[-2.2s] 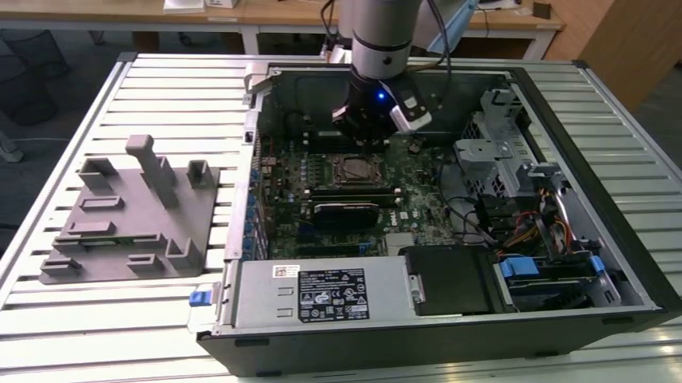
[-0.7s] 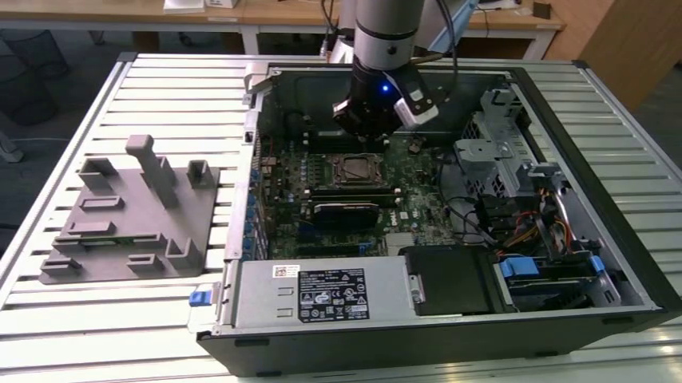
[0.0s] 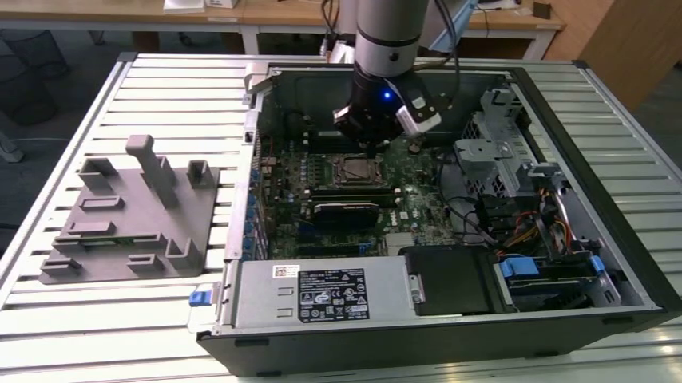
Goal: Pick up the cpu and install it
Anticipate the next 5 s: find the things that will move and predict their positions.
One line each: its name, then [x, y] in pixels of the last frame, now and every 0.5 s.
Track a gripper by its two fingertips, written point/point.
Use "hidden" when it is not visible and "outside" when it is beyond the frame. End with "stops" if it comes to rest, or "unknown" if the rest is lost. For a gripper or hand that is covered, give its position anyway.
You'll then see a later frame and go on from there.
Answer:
gripper: [368, 166]/[368, 166] [370, 173]/[369, 173] [371, 171]/[370, 171] [372, 172]/[371, 172] [369, 176]/[369, 176] [366, 178]/[366, 178] [362, 181]/[362, 181] [357, 186]/[357, 186] [352, 188]/[351, 188] [350, 191]/[350, 191] [349, 195]/[349, 195]

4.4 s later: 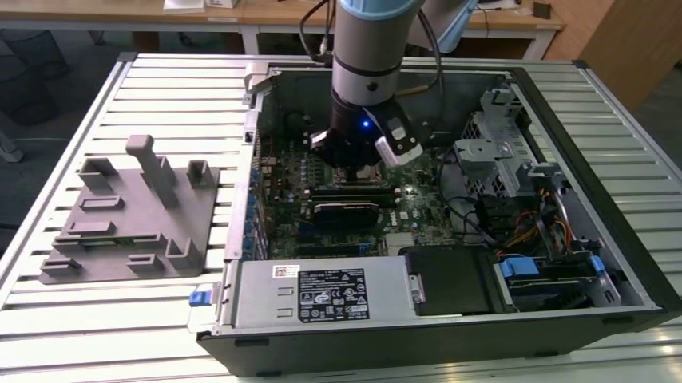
gripper: [350, 191]/[350, 191] [349, 194]/[349, 194] [348, 195]/[347, 195] [346, 197]/[346, 197] [346, 198]/[345, 198] [345, 197]/[345, 197] [344, 197]/[344, 197] [342, 197]/[342, 197] [339, 198]/[338, 198] stops

